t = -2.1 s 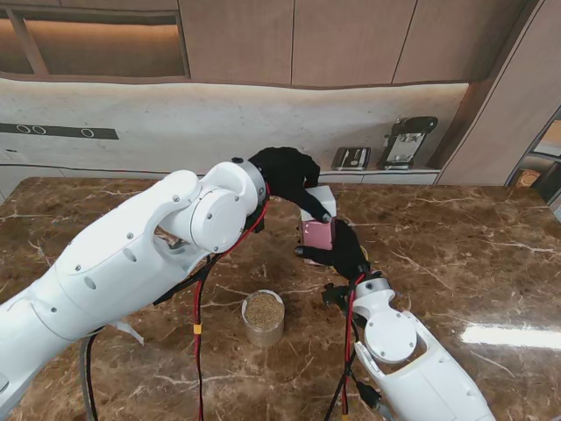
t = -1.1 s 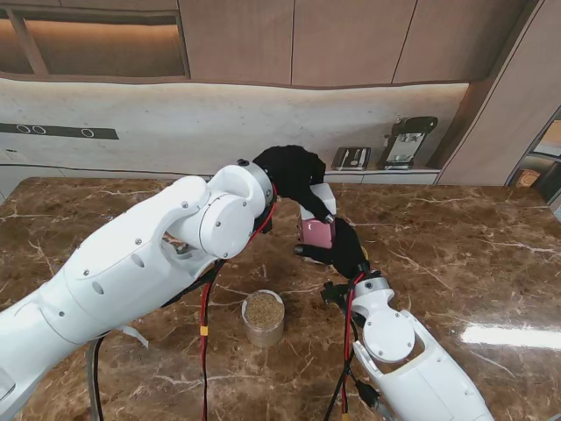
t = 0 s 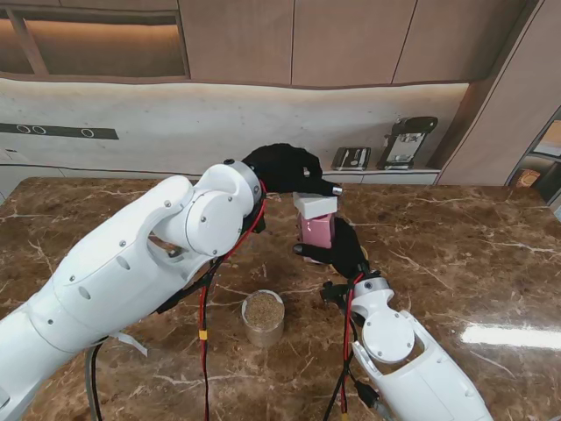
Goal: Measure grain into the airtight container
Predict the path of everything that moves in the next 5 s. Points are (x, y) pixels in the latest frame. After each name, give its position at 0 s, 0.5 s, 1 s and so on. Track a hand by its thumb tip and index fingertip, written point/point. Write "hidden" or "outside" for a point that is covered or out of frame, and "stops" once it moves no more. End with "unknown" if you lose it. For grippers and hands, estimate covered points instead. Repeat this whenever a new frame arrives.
left robot hand: (339, 190)/(319, 179) (324, 177)/(323, 162) (316, 196)/(331, 178) (307, 216)/(340, 195) (307, 223)/(334, 200) (316, 222)/(330, 194) (319, 215)/(329, 184) (317, 222)/(331, 193) (317, 226)/(333, 197) (311, 227)/(340, 200) (310, 222)/(345, 191)

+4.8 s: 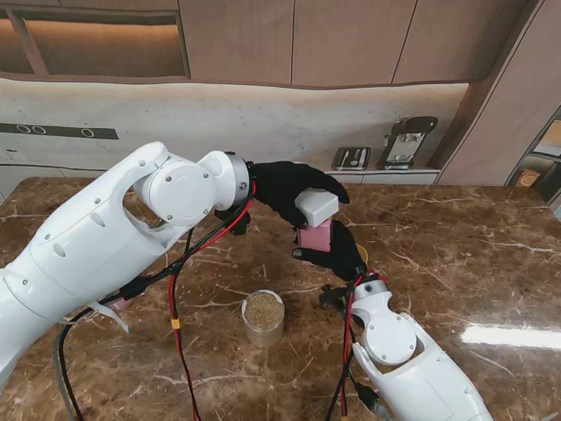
left robot hand: (304, 225)/(347, 201) (320, 215)/(340, 173) (315, 220)/(346, 181) (317, 223)/(344, 185) (325, 224)/(337, 184) (319, 224)/(338, 190) (317, 220)/(331, 184) (324, 222)/(325, 181) (315, 225)/(328, 183) (311, 227)/(323, 186) (305, 229)/(326, 193)

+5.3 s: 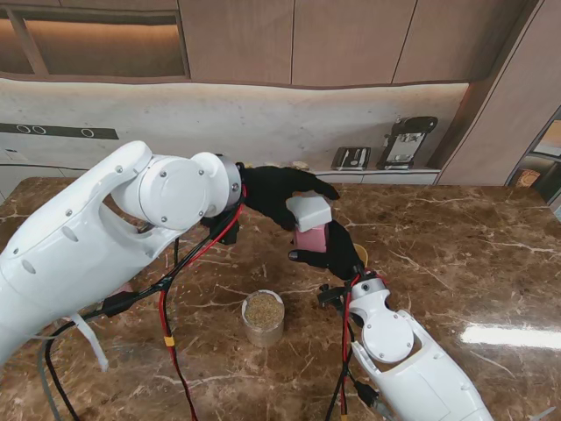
pink square bottle: (309, 241) (309, 241) (309, 241) (309, 241) (309, 242) (308, 242) (300, 238) (275, 229) (245, 229) (220, 231) (214, 238)
white square cap: (309, 210) (309, 210) (309, 210) (309, 211) (309, 212) (308, 213) (298, 209) (272, 200) (244, 203) (219, 207) (211, 215)
left robot hand: (293, 228)/(337, 197) (311, 232)/(302, 189) (304, 227)/(313, 190) (303, 231)/(327, 193) (314, 240)/(345, 198) (308, 242)/(333, 220) (299, 241)/(321, 219) (273, 230)/(293, 209) (247, 230)/(263, 209) (224, 232)/(236, 210) (218, 239)/(226, 216)
right robot hand: (290, 255)/(293, 230) (290, 255)/(292, 230) (290, 255)/(292, 230) (289, 256)/(292, 230) (289, 257)/(292, 231) (289, 257)/(292, 231) (288, 256)/(291, 227) (290, 252)/(293, 213) (295, 249)/(297, 212) (300, 246)/(301, 211) (301, 246)/(301, 212)

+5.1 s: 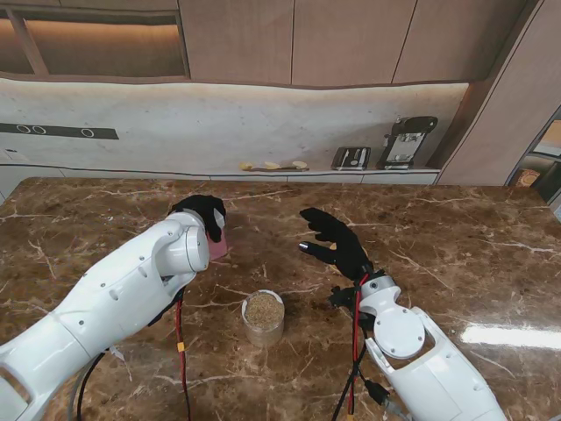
left robot hand: (216, 240)/(224, 218) (222, 230)/(221, 202) (227, 219)/(218, 185) (248, 207)/(234, 161) (260, 251)/(253, 195) (248, 307)/(252, 241) (243, 329)/(250, 264) (245, 341)/(252, 280) (253, 344)/(261, 285) (261, 342)/(271, 285) (264, 345)/(274, 288)
right robot hand: (301, 246)/(301, 212) (299, 246)/(299, 213) (298, 246)/(298, 214) (297, 248)/(296, 215) (300, 256)/(298, 221) (317, 276)/(314, 238) (329, 290)/(328, 251) (336, 300)/(336, 259) (354, 315)/(350, 270) (369, 331)/(363, 283) (369, 337)/(366, 287)

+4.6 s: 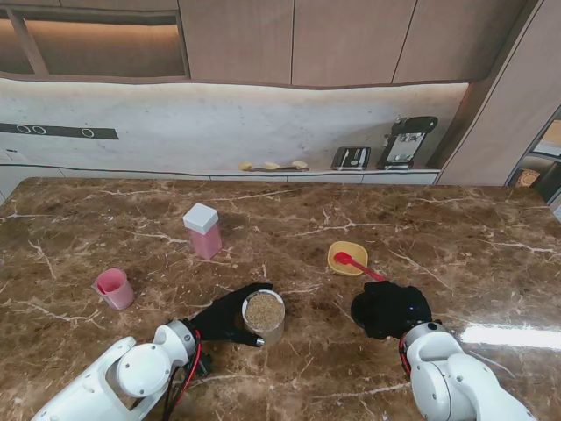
black round lid: (370, 311) (370, 311) (368, 311) (365, 311) (359, 311) (356, 314) (354, 316) (352, 317) (350, 317) (337, 313) (315, 306)
right robot hand: (370, 334)/(366, 286) (369, 339)/(366, 287) (368, 336)/(360, 286) (365, 334)/(355, 286) (359, 334)/(348, 286) (354, 336)/(344, 288) (351, 338)/(342, 290) (349, 340)/(339, 291) (348, 340)/(337, 292) (336, 336)/(322, 288) (317, 329)/(299, 281)

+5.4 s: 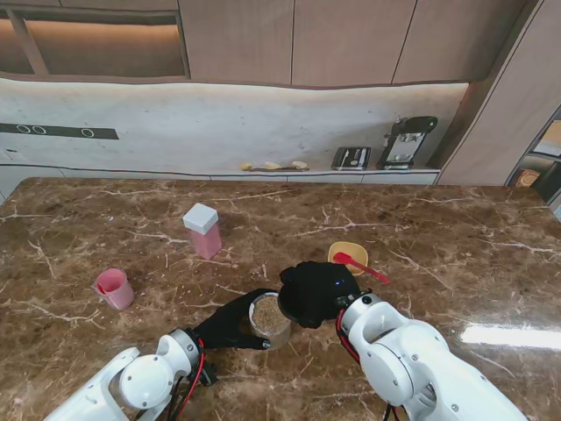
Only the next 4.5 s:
black round lid: (299, 302) (279, 308) (272, 310) stops
right robot hand: (303, 325)/(282, 275) (284, 330)/(259, 282) (277, 332)/(250, 287) (274, 333)/(247, 288) (274, 334)/(247, 288) (273, 335)/(247, 289) (275, 336)/(250, 288) (278, 338)/(254, 288) (278, 337)/(254, 286) (279, 333)/(255, 282)

